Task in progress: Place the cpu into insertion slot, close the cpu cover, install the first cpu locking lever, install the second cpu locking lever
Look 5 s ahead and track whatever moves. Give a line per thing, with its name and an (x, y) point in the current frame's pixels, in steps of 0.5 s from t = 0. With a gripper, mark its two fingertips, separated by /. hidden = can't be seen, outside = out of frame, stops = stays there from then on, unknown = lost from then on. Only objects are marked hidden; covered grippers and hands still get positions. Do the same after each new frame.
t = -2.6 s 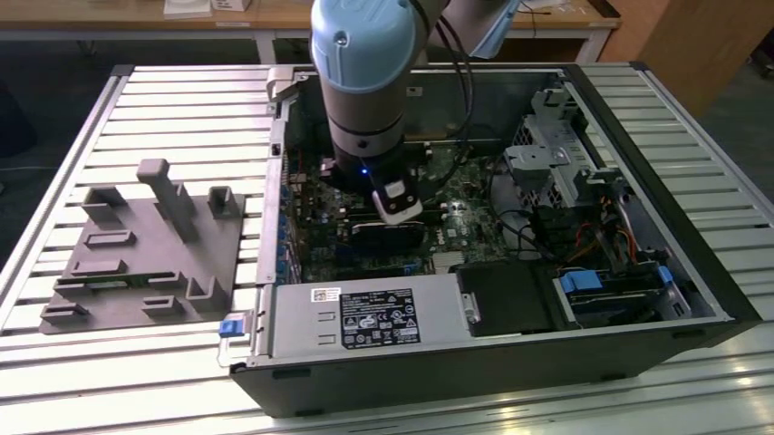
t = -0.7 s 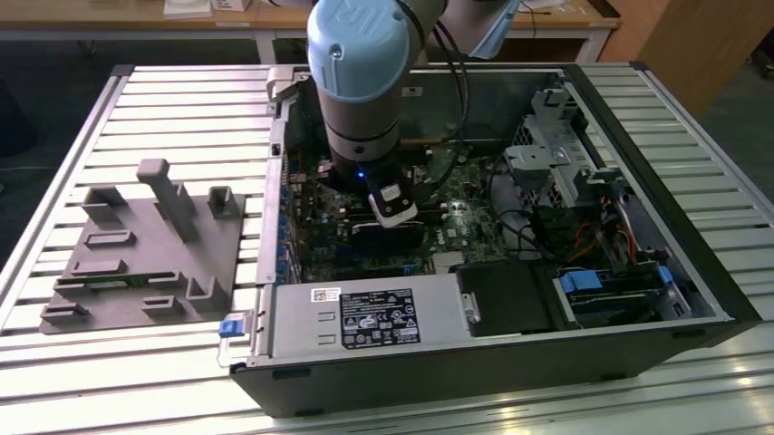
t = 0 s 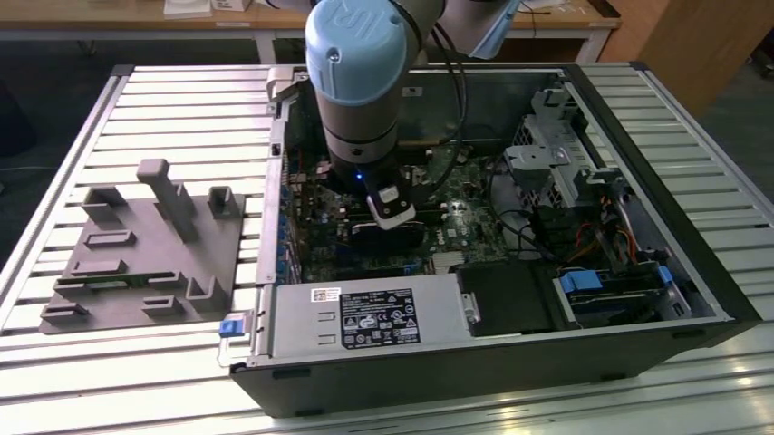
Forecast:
gripper: (369, 207)/(368, 207) (368, 207)/(368, 207) (368, 207)/(368, 207) (368, 203)/(368, 203) (368, 198)/(368, 198) (369, 194)/(368, 194) (369, 194)/(368, 194) (370, 199)/(370, 199) (381, 198)/(381, 198) (388, 194)/(387, 194) (393, 193)/(393, 193)

